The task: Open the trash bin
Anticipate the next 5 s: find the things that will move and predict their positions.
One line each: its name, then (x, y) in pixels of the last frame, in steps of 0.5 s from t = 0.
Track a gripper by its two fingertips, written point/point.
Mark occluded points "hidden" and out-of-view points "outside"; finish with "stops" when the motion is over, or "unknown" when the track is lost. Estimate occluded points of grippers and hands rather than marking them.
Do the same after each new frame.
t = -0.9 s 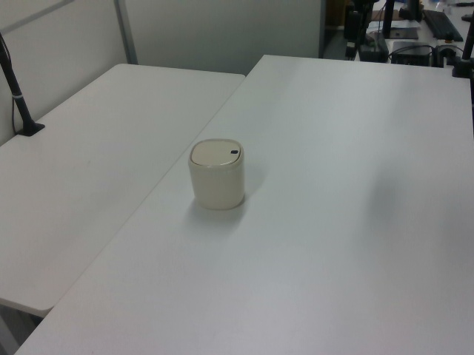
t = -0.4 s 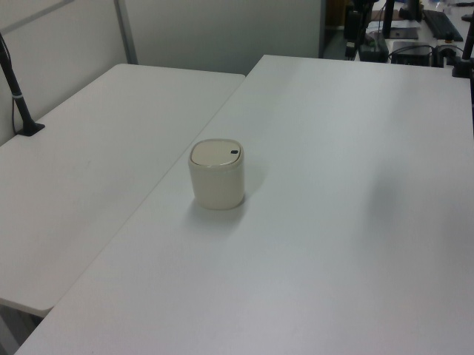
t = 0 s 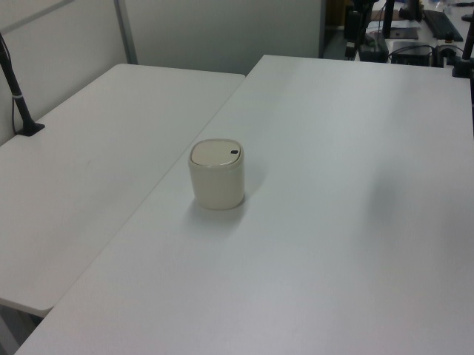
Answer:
gripper: (359, 45)/(350, 57) (359, 46)/(350, 57) (356, 46)/(353, 58) (353, 52)/(351, 65) (342, 66)/(337, 77) (306, 89)/(305, 89) (271, 109)/(271, 109) (244, 130)/(244, 130) (227, 144)/(227, 144) (222, 148)/(222, 148) (223, 149)/(223, 149)

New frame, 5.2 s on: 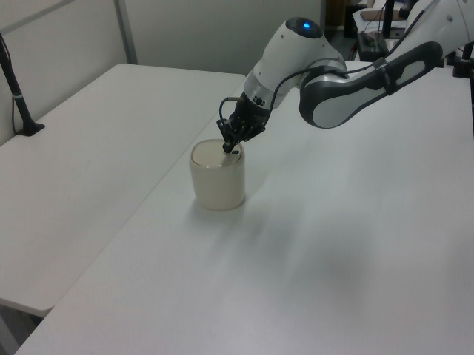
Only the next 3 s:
gripper: (226, 150)/(226, 150) (227, 150)/(227, 150) (238, 111)/(238, 111) (293, 78)/(281, 79) (357, 56)/(332, 63) (367, 42)/(354, 52) (359, 41)/(349, 52)

